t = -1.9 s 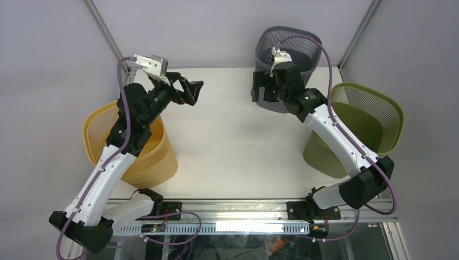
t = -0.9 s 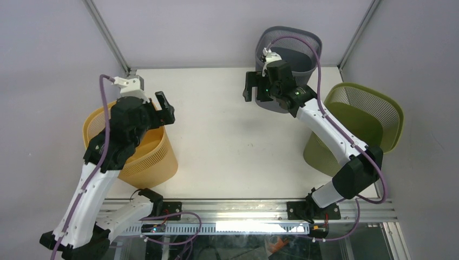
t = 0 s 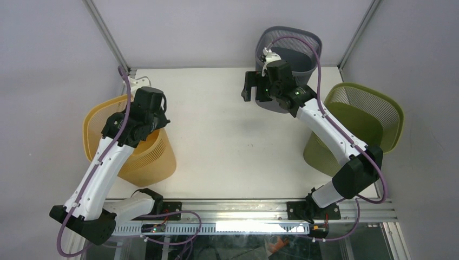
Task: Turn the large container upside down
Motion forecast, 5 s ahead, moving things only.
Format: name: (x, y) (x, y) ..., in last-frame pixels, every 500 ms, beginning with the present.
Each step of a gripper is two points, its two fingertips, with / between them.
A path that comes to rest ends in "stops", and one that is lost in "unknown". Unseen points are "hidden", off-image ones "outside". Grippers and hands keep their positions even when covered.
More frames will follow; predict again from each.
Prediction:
orange bin: (132, 143) (187, 116) (230, 102) (222, 112) (220, 117) (218, 118) (215, 117) (212, 117) (211, 117) (209, 117) (207, 115)
robot's left gripper: (162, 118)/(162, 118) (205, 88)/(206, 88) (222, 80)/(222, 80) (200, 89)/(201, 89) (188, 102)/(202, 96) (174, 98)/(193, 93) (166, 101)/(184, 97) (166, 103)/(183, 99) (169, 101)/(178, 99) (173, 100)/(177, 100) (170, 98)/(174, 97)
robot's right gripper: (243, 94)/(263, 92) (252, 87)/(274, 87) (257, 85)/(280, 86) (253, 100)/(273, 102) (243, 109)/(261, 114) (242, 109)/(258, 116) (241, 108)/(257, 115) (233, 92)/(246, 96) (242, 97)/(257, 103) (236, 108)/(249, 114) (235, 103)/(246, 108)

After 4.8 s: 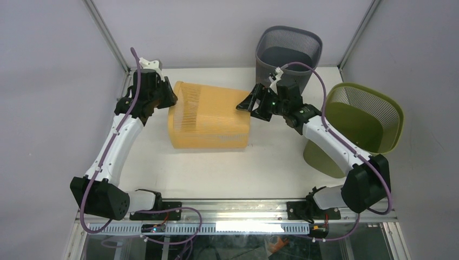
orange bin: (208, 116) (210, 114) (224, 112) (228, 113) (221, 114) (204, 110) (177, 93) (171, 83) (167, 74) (164, 71) (162, 69)
robot's left gripper: (173, 99)/(177, 98) (169, 96)/(173, 95) (183, 103)/(187, 102) (185, 107)/(194, 105) (165, 72)/(181, 69) (170, 61)/(186, 62) (174, 85)/(189, 85) (176, 106)/(191, 100) (151, 88)/(165, 78) (136, 77)/(151, 65) (169, 76)/(185, 71)
robot's right gripper: (236, 107)/(248, 113) (234, 97)/(244, 104) (223, 83)/(229, 86) (212, 85)/(221, 88) (258, 84)/(275, 87) (221, 111)/(231, 118) (208, 91)/(220, 98) (244, 95)/(261, 99) (278, 57)/(302, 59) (271, 67)/(292, 62) (275, 75)/(278, 73)

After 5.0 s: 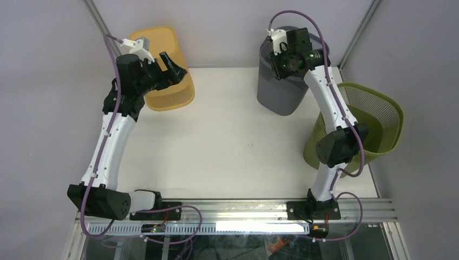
grey bin: (289, 70) (266, 88) (220, 106) (210, 131) (211, 130) (213, 129) (215, 128) (217, 125) (220, 120) stops
robot's left gripper: (169, 76)/(185, 71) (170, 79)/(187, 73) (130, 55)/(149, 46) (142, 68)/(160, 59) (150, 95)/(167, 84) (141, 129)/(158, 114) (167, 148)/(179, 133) (175, 135)/(184, 121) (177, 115)/(183, 101) (182, 93)/(189, 82) (164, 124)/(179, 110)
robot's right gripper: (275, 75)/(279, 72) (249, 80)/(249, 80) (216, 89)/(216, 89) (222, 102)/(223, 103) (227, 101)/(239, 100) (237, 97)/(250, 94) (237, 96)/(250, 92) (240, 94)/(254, 91) (247, 94)/(254, 92) stops

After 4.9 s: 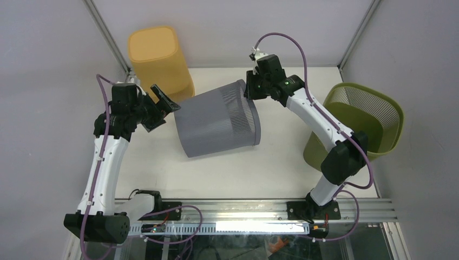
grey bin: (218, 119) (220, 117) (223, 115) (219, 118) (220, 119) (222, 119) (223, 119) (221, 117) (215, 112) (203, 115) (188, 115)
robot's left gripper: (165, 120)/(179, 107) (179, 133)/(191, 121) (183, 108)/(192, 97) (181, 83)/(191, 73) (167, 114)/(179, 101) (176, 123)/(186, 110) (179, 121)/(188, 110) (181, 117)/(187, 108) (180, 91)/(184, 82) (203, 83)/(206, 76) (197, 63)/(202, 57)
robot's right gripper: (246, 95)/(251, 94) (249, 94)/(252, 94) (253, 91)/(257, 91) (247, 94)/(251, 94) (249, 94)/(256, 94) (252, 97)/(258, 96) (253, 98)/(258, 97) (253, 97)/(258, 97) (253, 97)/(257, 97) (234, 125)/(237, 125) (220, 122)/(223, 123)

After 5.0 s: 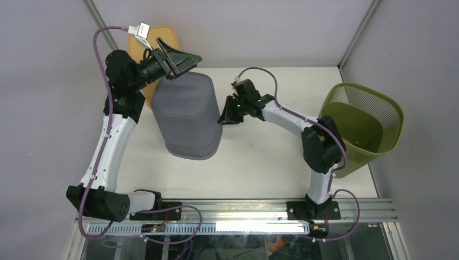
grey bin: (187, 115) (156, 116) (152, 116) stops
olive green bin: (351, 130) (351, 130) (351, 130) (351, 130) (330, 113) (241, 90) (234, 106) (236, 117) (240, 116) (243, 116) (246, 116)
robot's left gripper: (196, 62)/(201, 57) (195, 64)/(202, 61) (234, 98)/(251, 98) (230, 110)/(249, 113) (226, 108)/(246, 110) (203, 77)/(222, 74) (205, 73)/(223, 71) (208, 87)/(226, 83) (201, 96)/(220, 92) (203, 105)/(222, 102) (207, 104)/(225, 100)
robot's right gripper: (218, 122)/(220, 123) (210, 110)/(219, 110) (299, 82)/(323, 87) (313, 111)/(329, 115) (301, 99)/(301, 99) (253, 71)/(253, 71) (256, 93)/(256, 93) (264, 109)/(275, 115) (275, 105)/(283, 107) (277, 101)/(286, 103) (279, 101)/(286, 102)

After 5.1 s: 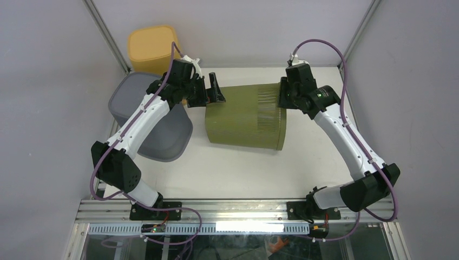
olive green bin: (247, 116) (248, 116) (247, 107) (248, 107) (248, 110) (249, 111) (249, 111) (267, 110) (285, 95) (283, 74) (283, 73)
robot's left gripper: (207, 104)/(225, 100) (209, 105)/(226, 100) (215, 83)/(230, 76) (238, 73)/(248, 69) (257, 84)/(266, 79) (254, 77)/(265, 74) (215, 81)/(233, 82) (242, 92)/(256, 90) (254, 79)/(269, 79) (225, 73)/(243, 74) (224, 103)/(242, 103)
robot's right gripper: (279, 101)/(286, 102) (283, 102)/(286, 102) (287, 103)/(290, 103) (282, 104)/(283, 104) (278, 125)/(279, 125) (285, 113)/(290, 115) (277, 127)/(286, 127) (272, 135)/(282, 134) (279, 115)/(290, 119) (274, 87)/(288, 94) (302, 103)/(321, 113)

